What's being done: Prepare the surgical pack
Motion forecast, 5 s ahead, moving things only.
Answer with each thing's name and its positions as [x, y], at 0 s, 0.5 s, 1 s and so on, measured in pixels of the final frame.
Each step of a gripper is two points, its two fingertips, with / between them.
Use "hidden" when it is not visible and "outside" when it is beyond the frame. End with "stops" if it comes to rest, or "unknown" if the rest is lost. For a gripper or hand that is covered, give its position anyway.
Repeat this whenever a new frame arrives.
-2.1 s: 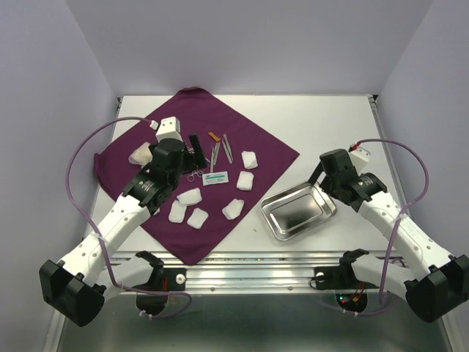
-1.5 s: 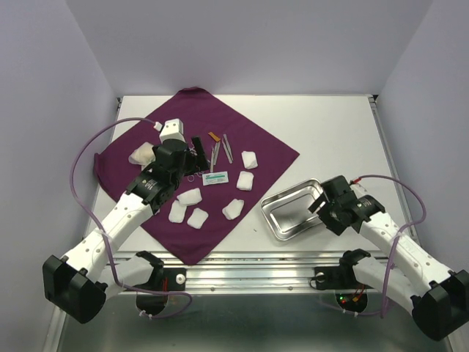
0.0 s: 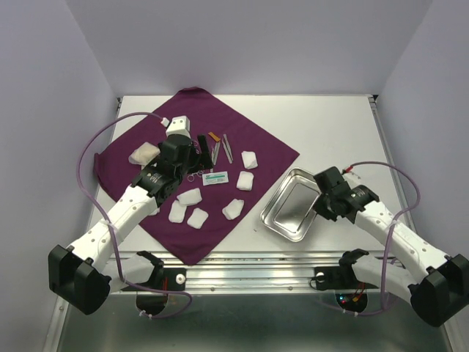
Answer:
steel tray: [294, 205] [296, 186] [291, 172] [285, 171] stops
left gripper: [160, 144]/[202, 136] [160, 144]/[200, 138] [157, 147]/[198, 142] [154, 148]/[195, 144] [154, 149]/[195, 145] [146, 150]/[187, 143] [136, 153]/[177, 142] [130, 155]/[171, 143] stops
right gripper: [314, 207]/[318, 210] [314, 186]/[318, 187] [308, 165]/[313, 166] [300, 159]/[308, 159] [292, 158]/[309, 157] [254, 144]/[272, 144] [237, 144]/[251, 143] [227, 146]/[238, 146] [228, 151]/[233, 150] [230, 150]/[234, 150] [232, 148]/[235, 148]

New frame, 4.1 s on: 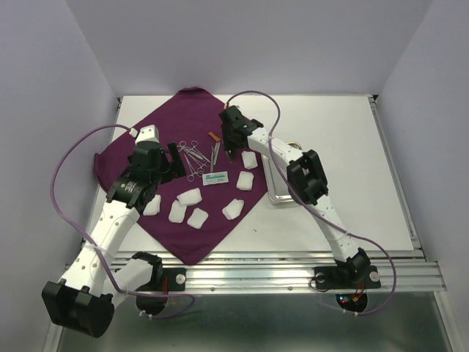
slim steel instrument: [229, 147] [231, 146] [234, 145] [236, 144] [257, 146] [284, 158] [283, 180] [278, 184] stops
right gripper: [228, 152]/[232, 151] [230, 150]/[234, 149] [232, 148]/[236, 148] [234, 146]/[237, 146] [256, 149]/[259, 149] [282, 162]/[285, 162] [281, 183]/[284, 183] [274, 179]/[283, 180] [253, 167]/[265, 168] [228, 154]/[239, 154] [226, 153]/[233, 153]

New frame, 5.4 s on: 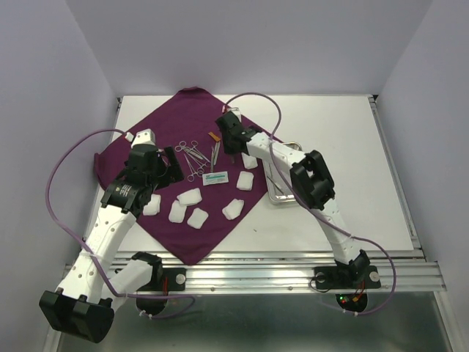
slim steel instrument: [232, 152] [252, 148] [270, 166] [281, 184] [277, 186] [275, 186] stops
left gripper: [128, 161]/[168, 147] [130, 159]/[171, 146] [132, 158]/[173, 146] [134, 158]/[174, 147] [134, 158]/[174, 147] [138, 156]/[176, 145] [156, 148]/[185, 139] [176, 148]/[198, 143] [198, 155]/[213, 153] [210, 159]/[221, 159] [211, 159]/[219, 159]
right gripper: [231, 153]/[234, 153] [250, 150]/[253, 150] [267, 168]/[271, 167] [279, 186]/[283, 185] [274, 192]/[281, 190] [274, 192]/[282, 191] [279, 178]/[291, 179] [283, 174]/[297, 175] [287, 176]/[300, 178] stops

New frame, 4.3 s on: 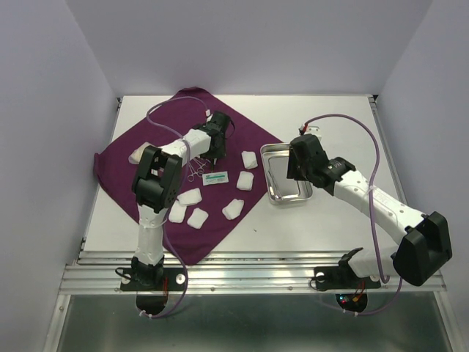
slim steel instrument: [212, 160] [212, 160] [212, 160] [216, 159] [222, 159] [225, 161] [225, 163] [225, 165] stops
slim steel instrument: [215, 153] [215, 153] [215, 153] [219, 153] [223, 154] [229, 157] [234, 160] stops
left gripper: [210, 158]/[221, 158] [210, 159]/[220, 159] [211, 160]/[218, 159] [216, 157]/[220, 157] [220, 154]/[223, 154] [220, 153]/[228, 153] [217, 153]/[230, 153] [219, 154]/[233, 154] [224, 156]/[236, 157] [229, 158]/[238, 160] [233, 160]/[240, 162]

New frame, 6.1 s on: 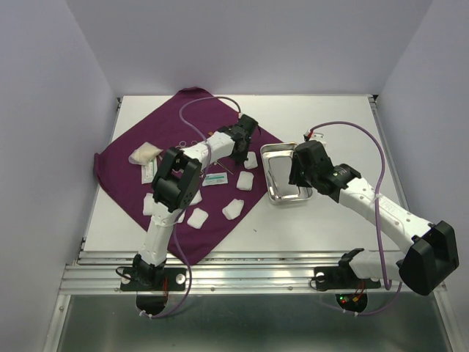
slim steel instrument: [224, 167] [224, 167] hidden hidden [224, 167] hidden [224, 167] [223, 166] [226, 164] [244, 162] [269, 178]
slim steel instrument: [238, 161] [239, 153] [258, 158] [281, 175] [285, 186] [290, 187] stops
left gripper: [237, 163]/[240, 164] [238, 152]/[241, 153] [257, 157]/[260, 157] [279, 173]/[282, 173] [276, 180]/[282, 180] [250, 168]/[261, 167] [219, 165]/[229, 161] [220, 166]/[226, 164] [224, 165]/[227, 164] [241, 159]/[245, 158] [265, 174]/[270, 173]
right gripper: [290, 183]/[303, 186] [291, 183]/[304, 186] [297, 183]/[310, 187] [304, 184]/[317, 189] [305, 185]/[318, 190] [304, 185]/[317, 190] [302, 186]/[316, 191] [302, 186]/[316, 191] [302, 185]/[316, 191] [304, 185]/[318, 191] [310, 184]/[324, 192]

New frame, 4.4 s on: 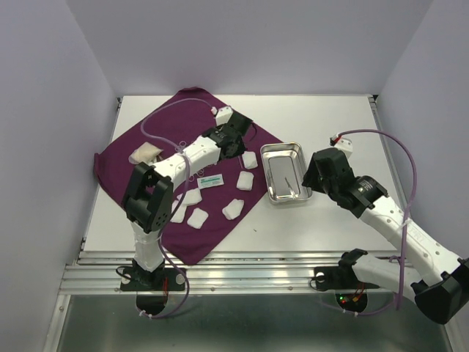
slim steel instrument: [239, 159] [264, 175] [278, 185] stops
left gripper: [237, 156]/[240, 155] [261, 171]/[265, 170] [264, 171]/[272, 170] [237, 149]/[250, 147] [221, 145]/[236, 144] [214, 152]/[224, 151] [217, 154]/[220, 154] [216, 153]/[219, 153] [215, 152]/[218, 152] [211, 153]/[222, 152] [213, 155]/[220, 155]

